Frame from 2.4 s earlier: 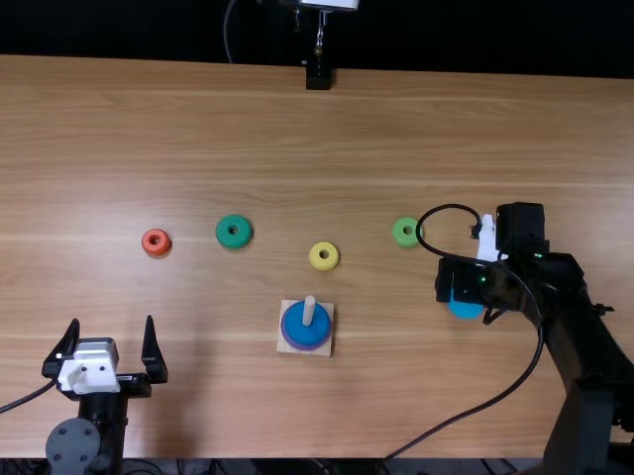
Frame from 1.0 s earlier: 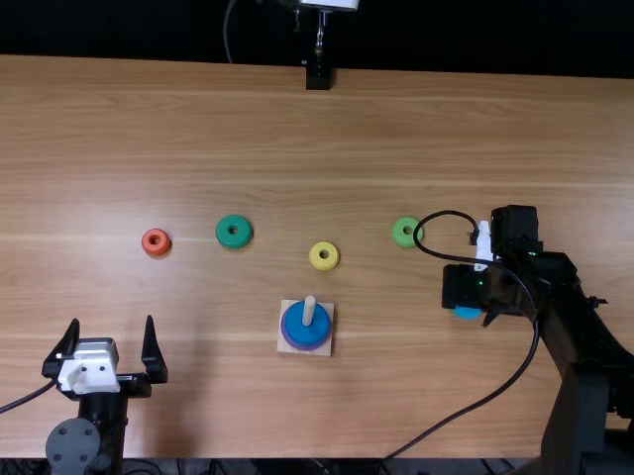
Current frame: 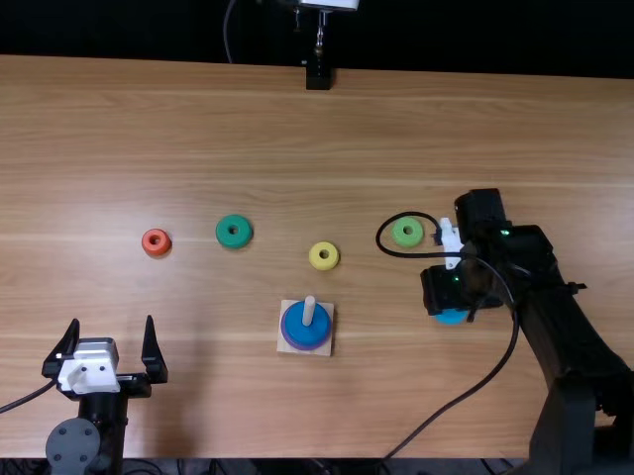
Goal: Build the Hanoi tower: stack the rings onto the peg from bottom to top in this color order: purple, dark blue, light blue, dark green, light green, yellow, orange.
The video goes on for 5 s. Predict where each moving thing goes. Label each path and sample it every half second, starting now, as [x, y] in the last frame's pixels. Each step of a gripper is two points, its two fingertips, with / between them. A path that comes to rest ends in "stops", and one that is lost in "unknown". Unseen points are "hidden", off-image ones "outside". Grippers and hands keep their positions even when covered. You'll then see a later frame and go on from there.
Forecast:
light blue ring: [452, 305] [417, 296] [394, 285] hidden hidden hidden hidden hidden hidden hidden [309, 305]
robot's right gripper: [428, 299]/[465, 294] [388, 290]/[425, 274] [352, 292]/[390, 269] [321, 292]/[359, 266] [299, 303]/[337, 275] [297, 302]/[336, 274] [296, 303]/[334, 275] [293, 306]/[331, 277] [289, 306]/[327, 278] [283, 313]/[320, 284] [275, 307]/[311, 279]

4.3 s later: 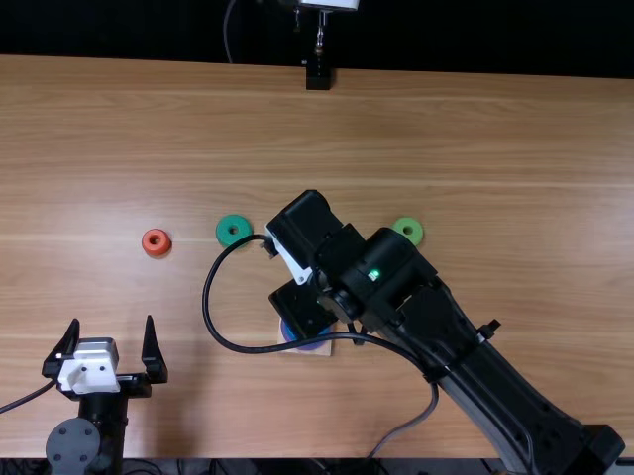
light blue ring: hidden [309, 305] [309, 305] [309, 305] [309, 305] [309, 306] [308, 312] [307, 319] stops
robot's right gripper: [283, 312]/[320, 283] [278, 310]/[315, 282] [274, 306]/[311, 278] [275, 308]/[312, 279] [275, 308]/[312, 279] [276, 308]/[312, 280] [282, 311]/[319, 283] [281, 309]/[327, 274] [304, 205]/[363, 181] [425, 175]/[501, 165] [496, 276]/[569, 280]

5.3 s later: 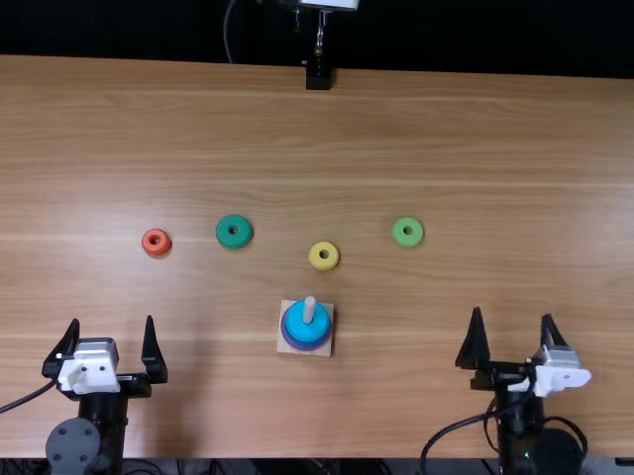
robot's left gripper: [81, 319]/[150, 316] [81, 319]/[150, 316] [81, 319]/[150, 316] [81, 319]/[150, 316] [82, 320]/[151, 317] [70, 267]/[146, 266] [148, 223]/[215, 235] [182, 181]/[243, 197] [200, 205]/[252, 228] [211, 209]/[261, 234] [202, 202]/[251, 229]
robot's right gripper: [479, 308]/[546, 312] [468, 320]/[533, 324] stops

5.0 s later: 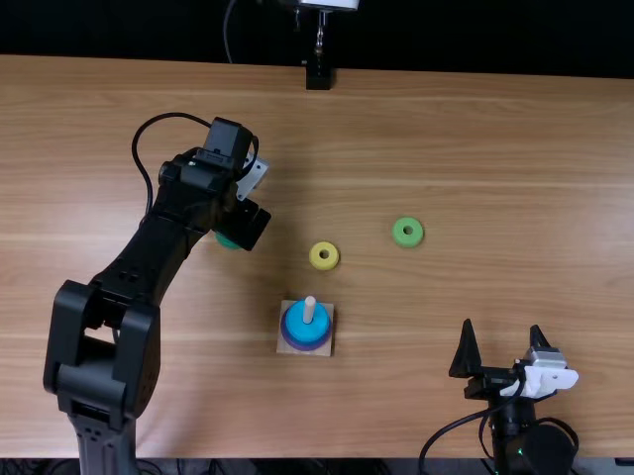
robot's left gripper: [202, 202]/[251, 229] [210, 203]/[257, 233] [210, 211]/[257, 241] [210, 211]/[256, 241] [209, 216]/[255, 246] [217, 225]/[246, 244] [206, 239]/[236, 259] [205, 235]/[242, 257] [246, 258]/[284, 282] [274, 277]/[313, 302] [278, 280]/[316, 304]

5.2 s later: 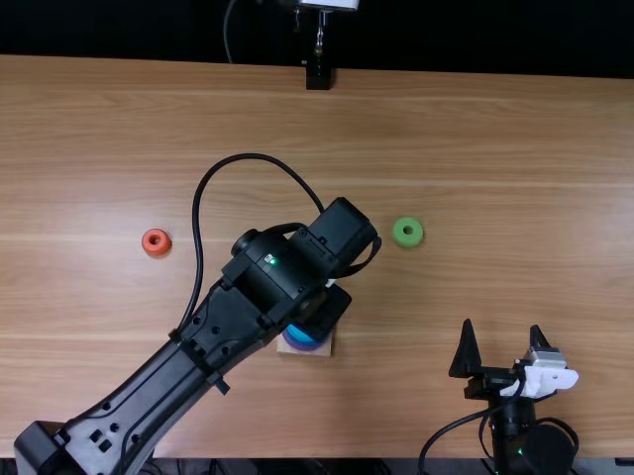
robot's left gripper: [286, 285]/[323, 311] [289, 288]/[326, 314] [290, 288]/[326, 314] [285, 287]/[328, 318] [293, 262]/[346, 297] [166, 167]/[244, 182] [78, 258]/[152, 255] [91, 312]/[159, 312] [99, 315]/[166, 318] stops

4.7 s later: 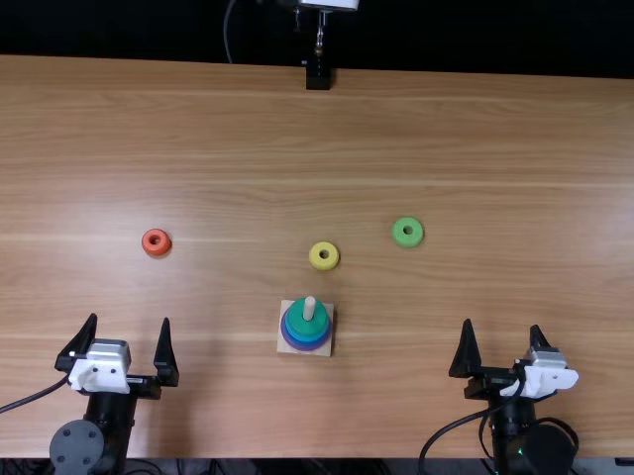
robot's right gripper: [468, 320]/[533, 324] [468, 320]/[533, 324] [475, 318]/[542, 323] [499, 264]/[578, 265] [438, 201]/[507, 193] [399, 205]/[457, 191] [373, 220]/[425, 204] [372, 222]/[423, 207] [371, 225]/[421, 210] [371, 234]/[421, 219] [373, 233]/[419, 219]

